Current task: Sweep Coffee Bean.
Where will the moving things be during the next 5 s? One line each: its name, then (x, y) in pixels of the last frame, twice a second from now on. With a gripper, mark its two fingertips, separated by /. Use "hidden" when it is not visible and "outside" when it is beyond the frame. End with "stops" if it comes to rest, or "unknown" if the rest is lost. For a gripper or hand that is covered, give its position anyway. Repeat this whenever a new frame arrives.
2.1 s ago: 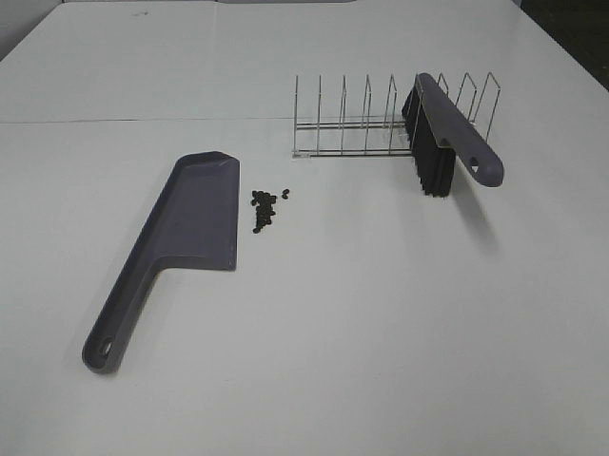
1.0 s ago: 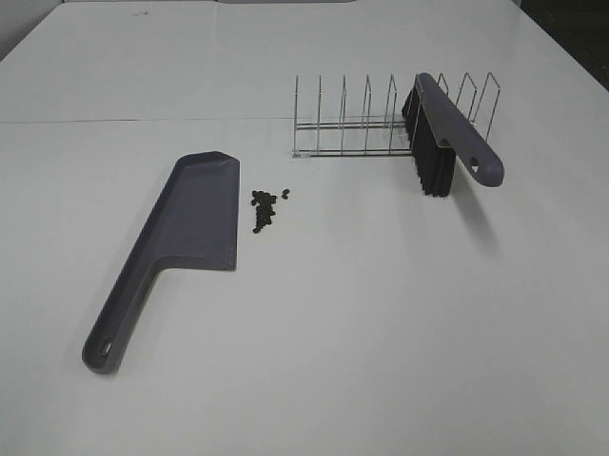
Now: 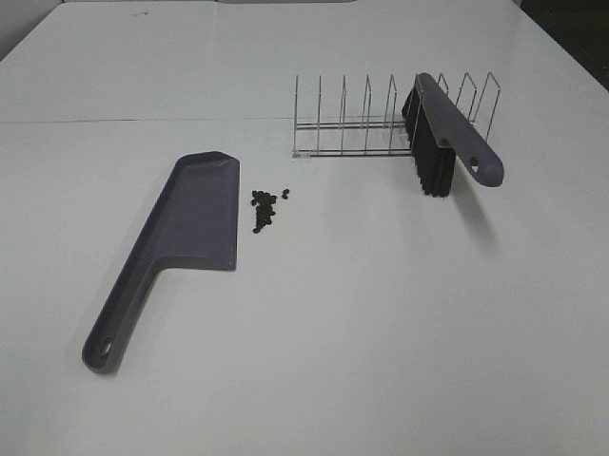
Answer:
left gripper: outside outside outside outside outside outside outside outside outside (47, 283)/(131, 277) (63, 305)/(148, 300)

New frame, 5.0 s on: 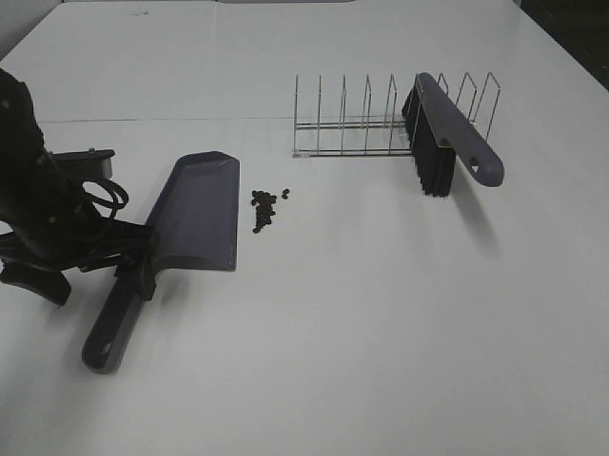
grey-purple dustpan: (176, 241) (176, 241) (173, 239) (168, 222) (161, 206) stops
left gripper: (63, 305)/(148, 300) (84, 309)/(165, 310) (107, 303)/(142, 305) (100, 286)/(136, 287) (91, 271)/(129, 273) (88, 268)/(127, 270) stops
right gripper: outside outside outside outside outside outside outside outside (434, 9)/(500, 5) (423, 68)/(479, 65) (417, 110)/(469, 108)

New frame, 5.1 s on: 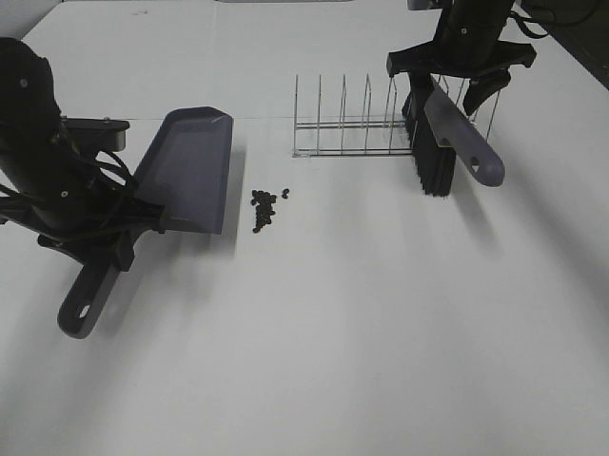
grey-purple hand brush with black bristles: (445, 137) (438, 134) (439, 134) (442, 107) (451, 94) (447, 111) (441, 131) (433, 138) (435, 140) (441, 131) (452, 83)
right gripper: (417, 116)/(468, 115) (406, 136)/(454, 131) (424, 143)/(461, 141) (428, 97)/(459, 92) (438, 66)/(464, 60) (434, 81)/(459, 76) (428, 102)/(453, 99) (414, 116)/(448, 113) (417, 130)/(450, 125) (423, 127)/(454, 122) (431, 76)/(463, 71)

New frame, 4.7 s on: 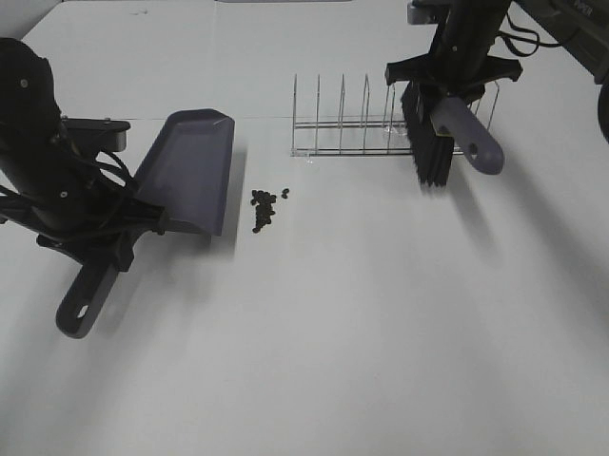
grey-purple dustpan: (161, 202) (161, 202) (160, 203) (154, 216) (170, 239) (179, 249) stops
grey-purple hand brush with black bristles: (443, 125) (457, 62) (487, 53) (478, 128) (442, 172) (387, 208) (318, 227) (264, 225) (261, 174) (323, 104) (468, 87)
small pile of dark coffee beans: (265, 207) (265, 207) (265, 207) (265, 207) (265, 207) (265, 207) hidden (194, 217) (188, 216) stops
left gripper: (88, 268)/(126, 271) (88, 268)/(126, 271) (86, 268)/(124, 271) (81, 279)/(119, 282) (98, 301)/(135, 306) (107, 311)/(143, 316) stops
right gripper: (424, 122)/(455, 117) (435, 54)/(467, 48) (453, 48)/(490, 39) (434, 119)/(472, 111) (403, 162)/(438, 155) (350, 197)/(382, 189) (281, 216)/(311, 208) (228, 218)/(258, 209) (222, 163)/(254, 154) (282, 89)/(316, 79) (422, 80)/(461, 69)

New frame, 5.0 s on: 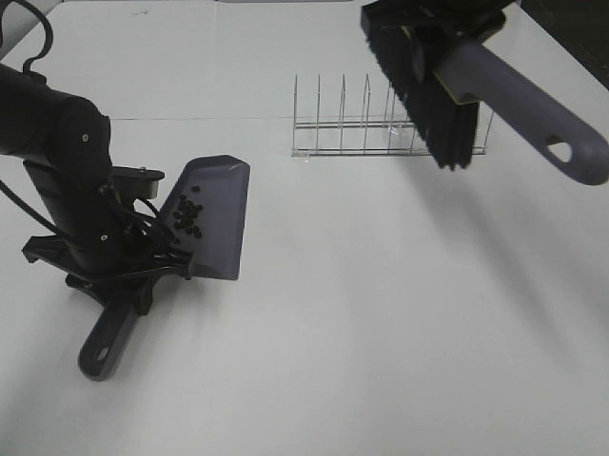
grey-purple hand brush with black bristles: (468, 87) (544, 130) (519, 175) (486, 155) (487, 163) (481, 170) (475, 160) (468, 160) (461, 155) (455, 151) (449, 146)
right gripper: (422, 80)/(461, 69) (512, 126)/(551, 118) (488, 169)/(523, 162) (458, 142)/(491, 136) (457, 156)/(490, 148) (451, 161)/(484, 154) (444, 151)/(477, 143) (440, 152)/(472, 143) (436, 146)/(468, 138) (431, 139)/(464, 133) (427, 132)/(460, 127)

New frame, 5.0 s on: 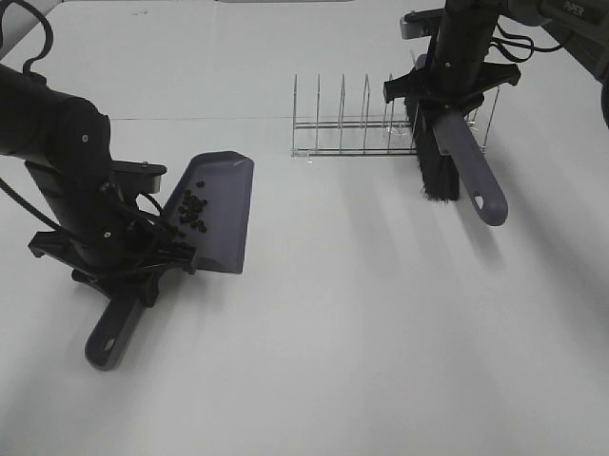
grey-purple dustpan: (185, 241) (185, 241) (185, 241) (185, 241) (196, 236) (228, 224) (225, 236) stops
grey-purple hand brush with black bristles: (449, 146) (444, 134) stops
small pile of dark coffee beans: (191, 211) (191, 211) (191, 211) (191, 211) (200, 205) (227, 195) (220, 215) stops
left gripper: (113, 302)/(150, 307) (113, 302)/(150, 307) (113, 302)/(150, 307) (113, 302)/(150, 307) (127, 298)/(164, 302) (161, 289)/(199, 292) (146, 304)/(217, 305) (55, 202)/(122, 204) (0, 141)/(66, 143) outside outside
right gripper: (427, 132)/(460, 127) (417, 125)/(462, 120) (413, 99)/(476, 96) (420, 62)/(495, 55) (523, 136)/(595, 131) outside outside outside outside outside outside

